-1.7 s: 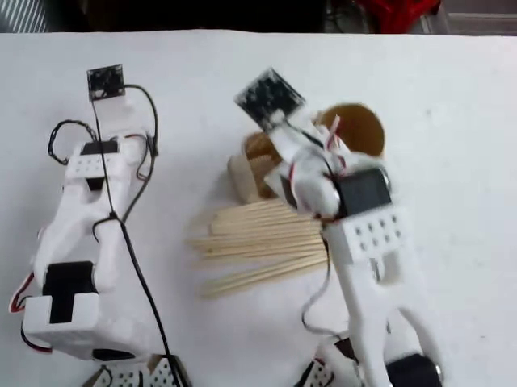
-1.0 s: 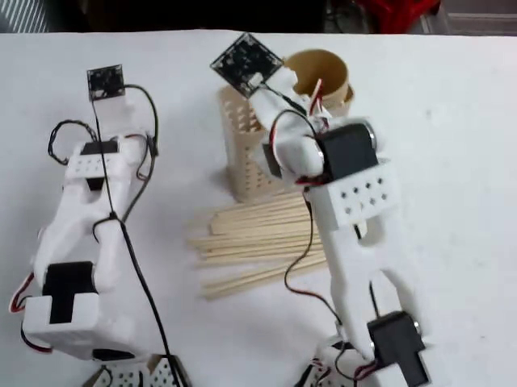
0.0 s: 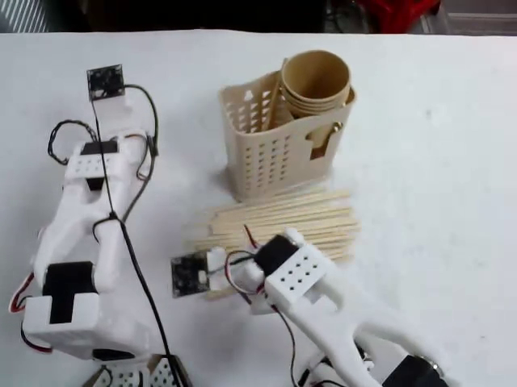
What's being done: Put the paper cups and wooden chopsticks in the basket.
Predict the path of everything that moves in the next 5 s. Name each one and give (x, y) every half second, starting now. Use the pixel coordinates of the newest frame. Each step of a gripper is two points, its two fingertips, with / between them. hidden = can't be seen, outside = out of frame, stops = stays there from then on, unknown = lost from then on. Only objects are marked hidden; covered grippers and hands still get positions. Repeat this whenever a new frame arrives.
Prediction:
wooden chopstick: (275, 277) (275, 277) (275, 277) (274, 271) (273, 266) (272, 260) (261, 214) (224, 106) (234, 48) (251, 70) (269, 111)
right gripper: (263, 287)/(258, 266) (268, 288)/(265, 266) (272, 289)/(271, 266) (272, 280)/(271, 263) (271, 272)/(271, 260) (272, 263)/(273, 257) (260, 216)/(264, 211) (217, 103)/(225, 98) (220, 29)/(236, 24) (259, 60)/(276, 57) (308, 119)/(322, 115)

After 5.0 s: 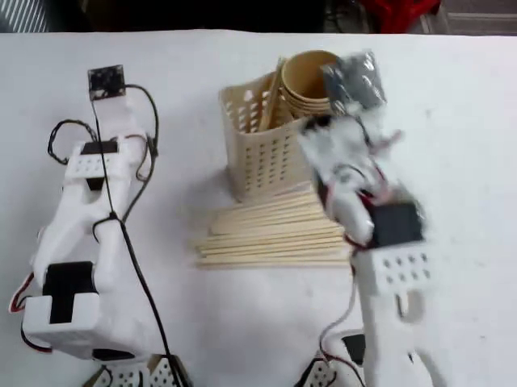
wooden chopstick: (276, 234) (276, 234) (276, 234) (276, 234) (276, 234) (276, 234) (272, 233) (263, 230) (249, 225) (225, 221) (181, 218)
left gripper: (121, 157)/(131, 156) (163, 187)/(171, 194) (207, 214)/(213, 228) (244, 226)/(248, 245) (257, 225)/(261, 244) (262, 230)/(264, 241) (256, 233)/(258, 238) (244, 230)/(246, 236) (229, 225)/(231, 231) (204, 222)/(206, 227) (161, 218)/(164, 224)
right gripper: (308, 119)/(322, 115) (353, 211)/(363, 209) (380, 272)/(388, 270) (380, 282)/(389, 281) (377, 289)/(385, 287) stops

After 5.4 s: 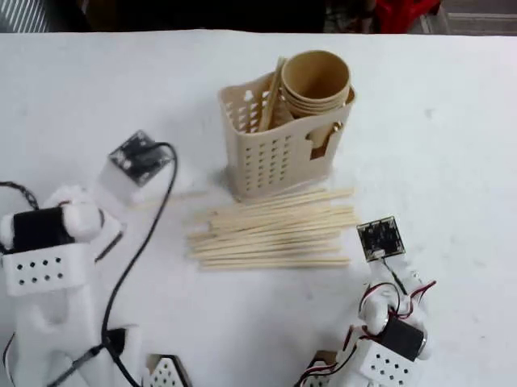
wooden chopstick: (129, 211) (140, 237) (178, 246) (176, 236) (167, 222) (145, 185) (168, 125) (217, 67) (241, 89) (260, 110) (260, 110)
left gripper: (117, 210)/(120, 216) (129, 240)/(133, 245) (168, 250)/(172, 255) (167, 240)/(171, 245) (159, 226)/(164, 230) (138, 189)/(143, 193) (162, 126)/(169, 130) (211, 64)/(222, 69) (232, 71)/(247, 77) (224, 69)/(242, 76) (165, 122)/(178, 125)
right gripper: (375, 292)/(383, 290) (375, 292)/(383, 290) (375, 292)/(383, 290) (375, 292)/(383, 290) (375, 292)/(383, 290) (375, 292)/(383, 290) (375, 292)/(383, 290) (375, 292)/(383, 290) (375, 292)/(383, 290) (375, 292)/(383, 290) (366, 269)/(378, 265)

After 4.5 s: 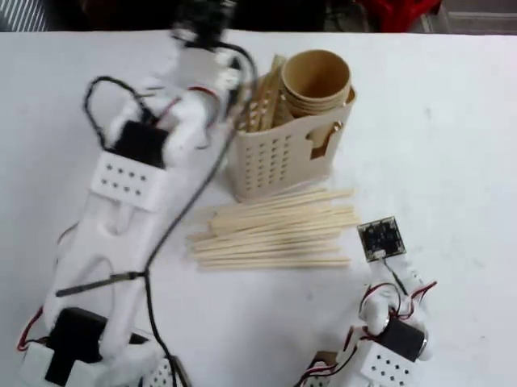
wooden chopstick: (274, 261) (274, 261) (274, 261) (274, 261) (274, 262) (273, 264) (271, 241) (268, 217) (260, 144) (253, 52) (259, 73)
left gripper: (224, 69)/(242, 76) (165, 122)/(178, 125) (115, 164)/(125, 163) (107, 164)/(116, 163) stops
right gripper: (375, 292)/(383, 290) (366, 269)/(378, 265) (347, 254)/(359, 246) (294, 270)/(296, 252) (275, 270)/(274, 254) (273, 268)/(272, 260) (269, 244)/(270, 237) (266, 220)/(269, 214) (253, 141)/(260, 136) (243, 41)/(253, 38) (255, 48)/(273, 46)

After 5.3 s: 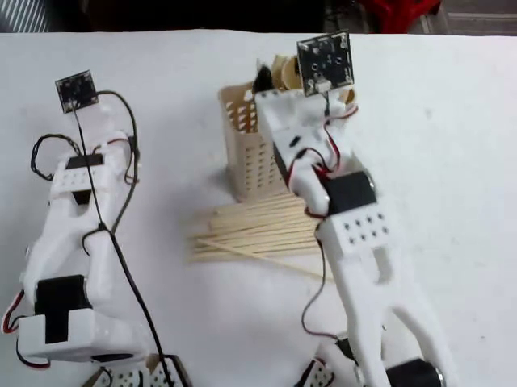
wooden chopstick: (267, 252) (267, 252) (267, 252) (267, 252) (267, 252) (267, 252) (267, 255) (267, 256) (267, 256) (268, 252) (267, 224)
right gripper: (264, 65)/(294, 62) (270, 154)/(290, 144) (276, 243)/(285, 227) (278, 275)/(282, 258) (276, 269)/(280, 256) (274, 263)/(277, 254) (277, 266)/(281, 251) (280, 268)/(284, 250) (280, 269)/(285, 251) (281, 259)/(286, 244) (279, 233)/(282, 225)

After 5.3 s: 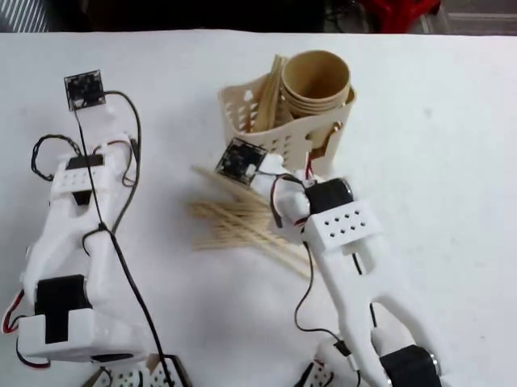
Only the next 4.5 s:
wooden chopstick: (263, 202) (240, 168) (248, 136) (256, 104) (263, 73) (252, 115) (248, 132) stops
left gripper: (107, 164)/(116, 163) (107, 164)/(116, 163) (107, 164)/(116, 163) (107, 164)/(116, 163) (107, 164)/(116, 163) (107, 164)/(116, 163) (107, 164)/(116, 163) (104, 160)/(114, 159) (119, 172)/(128, 174) (163, 212)/(169, 221)
right gripper: (275, 213)/(279, 206) (255, 184)/(260, 178) (257, 152)/(263, 147) (258, 119)/(266, 116) (259, 87)/(268, 85) (261, 81)/(277, 77) (274, 114)/(290, 110) (324, 196)/(336, 191) (367, 262)/(378, 258) (373, 281)/(381, 279)

